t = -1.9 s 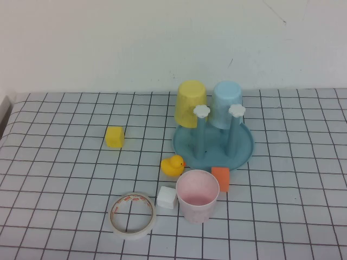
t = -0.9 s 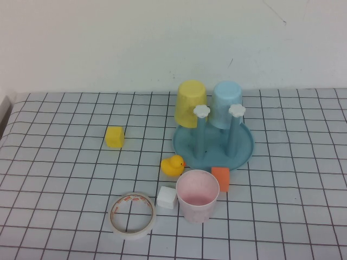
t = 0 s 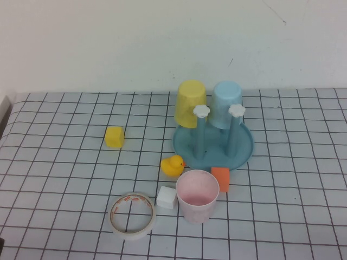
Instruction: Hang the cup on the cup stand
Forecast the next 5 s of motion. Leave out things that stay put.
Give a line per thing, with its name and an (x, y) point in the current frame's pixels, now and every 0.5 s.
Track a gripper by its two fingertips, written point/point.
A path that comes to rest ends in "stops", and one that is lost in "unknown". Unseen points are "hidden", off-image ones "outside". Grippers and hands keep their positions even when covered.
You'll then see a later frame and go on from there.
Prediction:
pink plastic cup: (197, 196) (197, 196) (197, 196) (197, 196) (197, 196) (197, 196) (198, 160) (174, 135) (157, 109) (165, 103) (167, 105)
robot's left gripper: outside (25, 220)/(25, 220) (42, 141)/(42, 141) (121, 140)/(121, 140) (168, 155)/(186, 171) (177, 178)/(195, 192) (190, 172)/(190, 173) (162, 119)/(162, 119) (129, 85)/(130, 86) (144, 80)/(145, 80) (145, 81)/(146, 82)
robot's right gripper: outside outside outside outside outside outside outside outside outside (299, 146)/(293, 178) (218, 61)/(223, 103)

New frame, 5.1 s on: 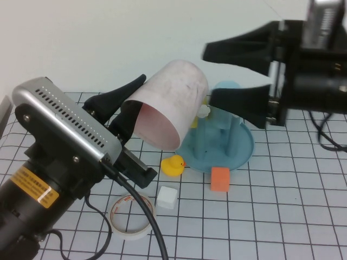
pink plastic cup: (168, 105) (148, 95) (155, 100) (157, 98) (172, 86) (188, 74) (203, 62) (211, 86) (206, 90) (208, 103) (206, 112)
robot's left gripper: (145, 81)/(146, 82) (125, 76)/(126, 76) (133, 81)/(134, 81) (136, 80)/(137, 80) (125, 72)/(146, 83) (87, 88)/(119, 108) (60, 186)/(62, 188) outside outside outside outside
robot's right gripper: (202, 52)/(209, 95) (151, 55)/(168, 93) (147, 57)/(164, 94) (149, 62)/(164, 93) (144, 43)/(160, 73) (164, 37)/(189, 46) (182, 52)/(210, 36) (191, 79)/(218, 66) (186, 78)/(211, 65) (185, 87)/(211, 74) (190, 61)/(219, 52)

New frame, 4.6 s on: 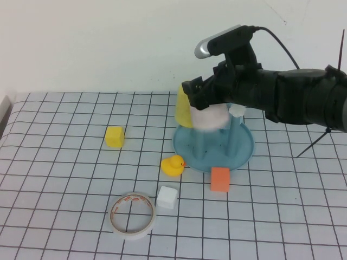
pink plastic cup: (208, 106) (205, 114) (203, 122) (202, 125) stops
robot's left gripper: outside outside (14, 236)/(14, 236) stops
robot's right gripper: (186, 87)/(213, 74) (200, 39)/(221, 35) (321, 29)/(321, 29) outside outside outside outside outside outside outside outside

